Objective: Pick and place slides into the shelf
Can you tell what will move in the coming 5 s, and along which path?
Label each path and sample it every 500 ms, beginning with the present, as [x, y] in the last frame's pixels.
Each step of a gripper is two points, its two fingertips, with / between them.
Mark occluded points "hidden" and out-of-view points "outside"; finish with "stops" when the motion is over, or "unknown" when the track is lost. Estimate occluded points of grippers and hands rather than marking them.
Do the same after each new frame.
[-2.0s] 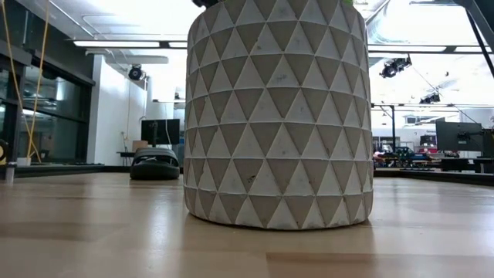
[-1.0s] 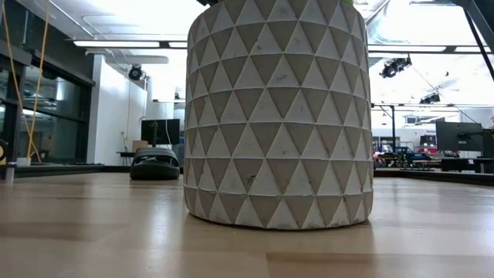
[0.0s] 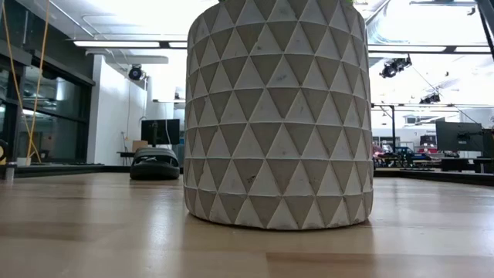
robot's left gripper: outside [210, 12]/[210, 8] outside outside [209, 7]/[209, 3] [225, 22]/[228, 2] [237, 13]/outside [241, 8]/outside [242, 1]/outside [243, 10]/[243, 4] [218, 16]/[218, 10]
robot's right gripper: [265, 5]/[266, 6] outside outside outside outside outside outside outside outside outside outside

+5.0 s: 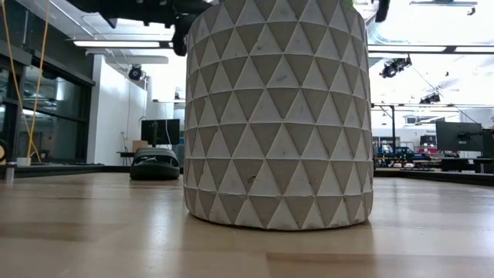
robot's left gripper: [218, 16]/[218, 10] [205, 21]/[205, 16] [208, 24]/[208, 20] [211, 25]/[210, 21] [211, 24]/[211, 20] [212, 33]/[211, 19] [219, 24]/[220, 17] [218, 20]/[218, 15] [211, 28]/[212, 24] stops
robot's right gripper: outside outside outside outside outside/[308, 4] [319, 16]/[319, 16] [337, 28]/[337, 28] [316, 50]/[316, 51] [302, 61]/[302, 62] [310, 72]/[310, 73] [314, 77]/[314, 78]

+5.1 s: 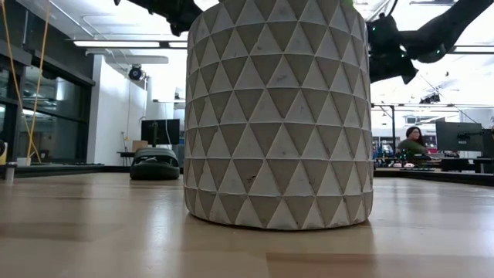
robot's right gripper: [312, 82]/[312, 82] [305, 94]/[305, 94] [305, 97]/[305, 97] [305, 98]/[305, 99] [304, 99]/[305, 102] [304, 96]/[306, 106] [304, 98]/[307, 109] [304, 99]/[308, 110] [320, 97]/[325, 107] [331, 99]/[337, 109] [329, 99]/[335, 108]

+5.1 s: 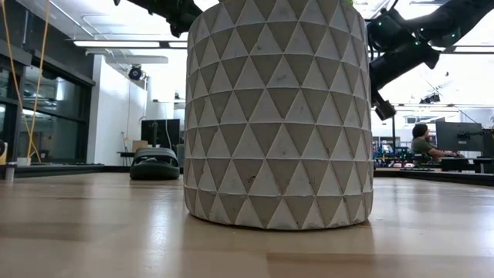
robot's left gripper: [211, 28]/[212, 23] [211, 28]/[212, 23] [211, 28]/[212, 23] [211, 27]/[212, 23] [195, 53]/[194, 48] [174, 80]/[175, 75] [168, 116]/[168, 111] [159, 133]/[158, 128] [154, 148]/[153, 142] [155, 152]/[154, 146] [157, 149]/[157, 147]
robot's right gripper: [328, 97]/[333, 106] [321, 98]/[326, 107] [321, 99]/[326, 107] [334, 85]/[338, 93] [351, 69]/[355, 79] [354, 73]/[358, 82] [357, 73]/[361, 83] stops

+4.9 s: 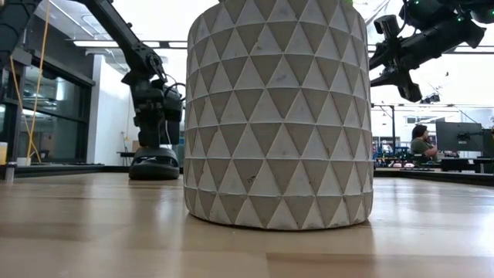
black slide sandal: [154, 164] [154, 164] [157, 160] [165, 142] [174, 106] [182, 66] [190, 25] [205, 9] hidden hidden hidden
robot's left gripper: [157, 150]/[157, 146] [156, 148]/[156, 147] [154, 148]/[154, 148] [171, 122]/[171, 122] [175, 89]/[175, 89] [182, 45]/[182, 45] [189, 3]/[189, 3] outside outside [263, 7]/[263, 7] [261, 17]/[261, 17]

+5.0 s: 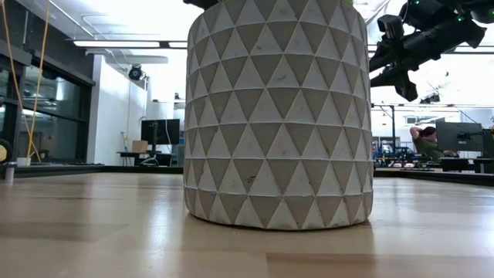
robot's left gripper: [261, 17]/[261, 17] [255, 39]/[255, 39] [262, 48]/[262, 48] [265, 60]/[265, 60] [263, 65]/[263, 65] [263, 66]/[263, 66] [260, 70]/[266, 62] [262, 67]/[270, 55] [264, 66]/[272, 53] [262, 68]/[270, 56] [258, 73]/[266, 62]
robot's right gripper: [358, 76]/[361, 85] [357, 64]/[358, 74] stops

